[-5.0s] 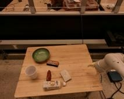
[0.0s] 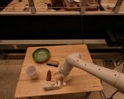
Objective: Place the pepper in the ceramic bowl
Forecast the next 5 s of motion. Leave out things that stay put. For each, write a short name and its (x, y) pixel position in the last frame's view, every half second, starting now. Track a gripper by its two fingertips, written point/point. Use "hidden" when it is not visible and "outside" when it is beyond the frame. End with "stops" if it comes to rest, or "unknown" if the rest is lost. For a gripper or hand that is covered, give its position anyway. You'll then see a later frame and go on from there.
white drink bottle: (54, 85) (52, 86) (51, 87) (50, 88) (49, 88) stops
robot's right gripper: (63, 79)/(54, 74) (57, 80)/(48, 76) (54, 80)/(44, 76) (54, 77)/(44, 74) (53, 74)/(43, 72) (53, 76)/(42, 76) (53, 74)/(42, 74) (52, 75)/(43, 76) (49, 73)/(45, 73) (50, 64)/(45, 64) (52, 62)/(43, 62)

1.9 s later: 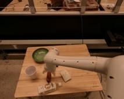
robot's right gripper: (54, 74)/(43, 72) (53, 76)/(42, 76) (53, 74)/(42, 74) (52, 75)/(42, 75) (50, 73)/(45, 73) (49, 66)/(45, 66) (51, 61)/(44, 61) (52, 69)/(37, 71) (49, 75)/(35, 77) (50, 76)/(36, 78) (49, 74)/(35, 76)

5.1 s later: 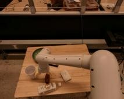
dark red pepper: (47, 78) (47, 78) (47, 78) (47, 78) (46, 78) (47, 69) (49, 62) (46, 57) (42, 55) (41, 55) (41, 54)
robot's right gripper: (49, 75)/(36, 77) (50, 79)/(37, 80) (47, 79)/(41, 79) (45, 78)/(44, 78) (46, 78)/(43, 78) (45, 69)/(42, 69) (49, 62)/(46, 62) (48, 56)/(45, 56) (45, 55)/(39, 54) (45, 55)/(37, 53) (47, 54)/(39, 51)

